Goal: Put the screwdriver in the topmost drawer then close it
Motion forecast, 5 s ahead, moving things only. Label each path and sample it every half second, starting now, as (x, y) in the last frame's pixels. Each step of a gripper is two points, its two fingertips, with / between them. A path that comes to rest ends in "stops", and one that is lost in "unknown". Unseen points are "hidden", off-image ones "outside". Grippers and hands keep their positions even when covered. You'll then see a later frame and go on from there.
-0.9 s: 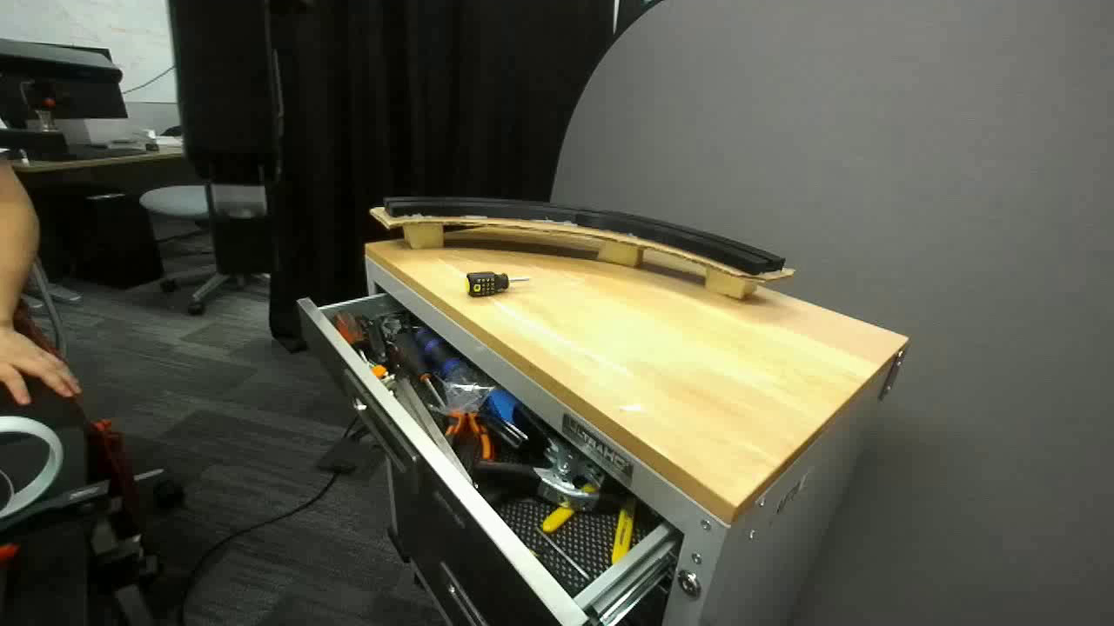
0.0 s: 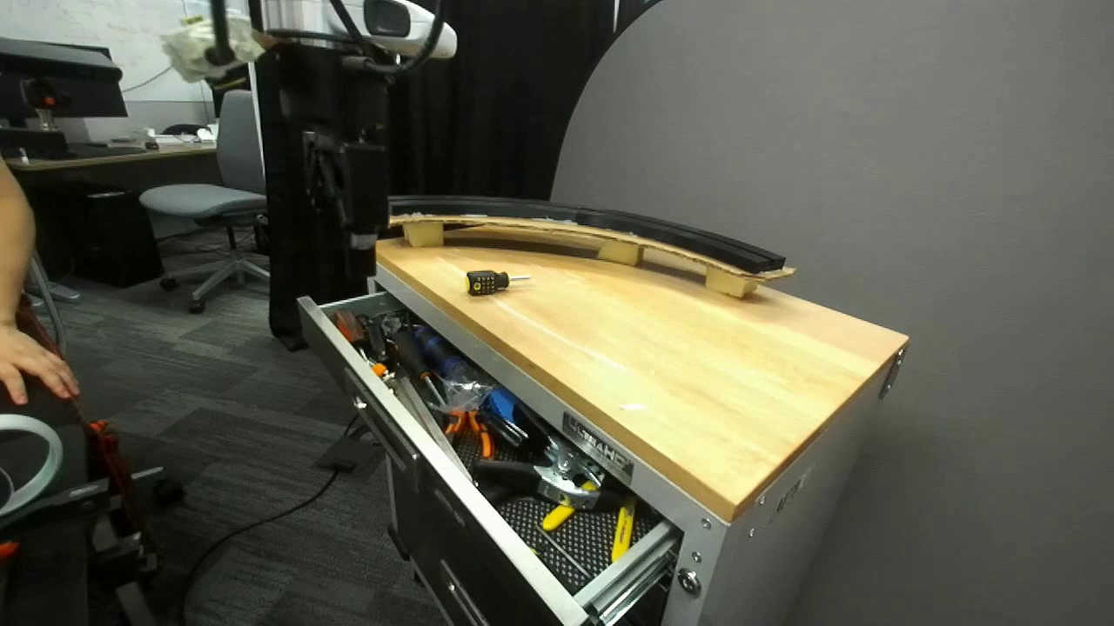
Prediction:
stubby black and yellow screwdriver: (493, 283) (493, 283) (490, 287) (482, 295) (452, 315) (436, 330) (436, 364) (442, 396) stops
black robot gripper: (362, 247)/(332, 228) (443, 271)/(410, 246) (495, 290)/(467, 265) (500, 303)/(484, 288) (476, 328)/(468, 317) (458, 346)/(459, 334) (464, 351)/(473, 333) (429, 372)/(445, 331) (379, 403)/(392, 359) (346, 437)/(337, 386) (318, 476)/(301, 447)

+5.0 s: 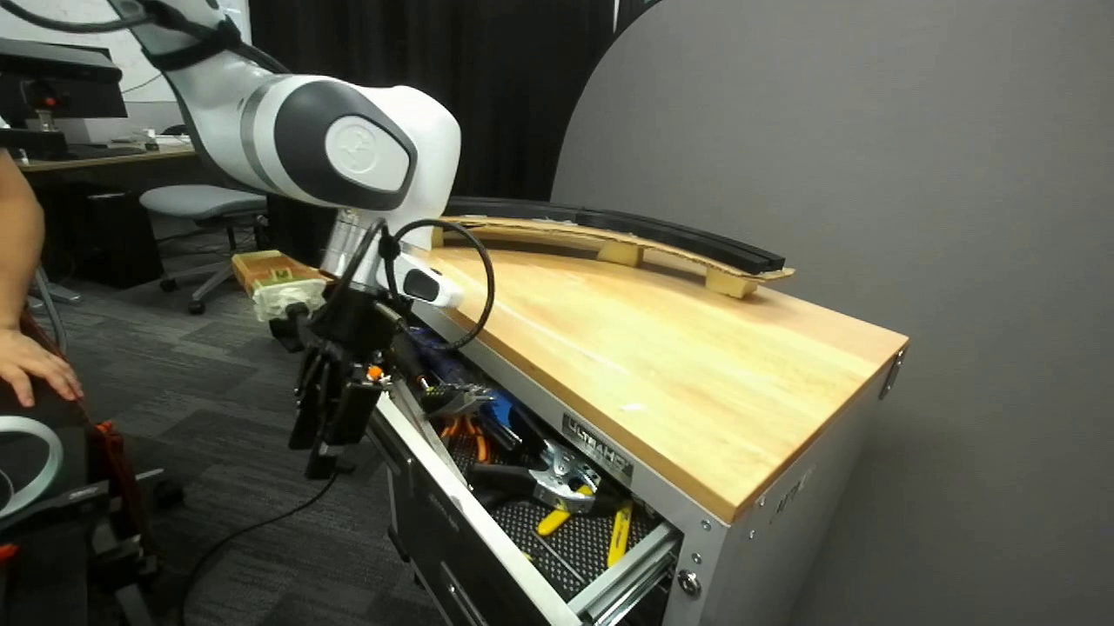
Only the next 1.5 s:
stubby black and yellow screwdriver: (439, 400) (440, 399) (468, 388) hidden
black tool drawer with silver rim: (482, 456) (484, 455) (512, 440) (554, 420)
black robot gripper: (318, 476)/(301, 447) (351, 446)/(351, 425) (393, 400)/(390, 383) (442, 379)/(434, 363)

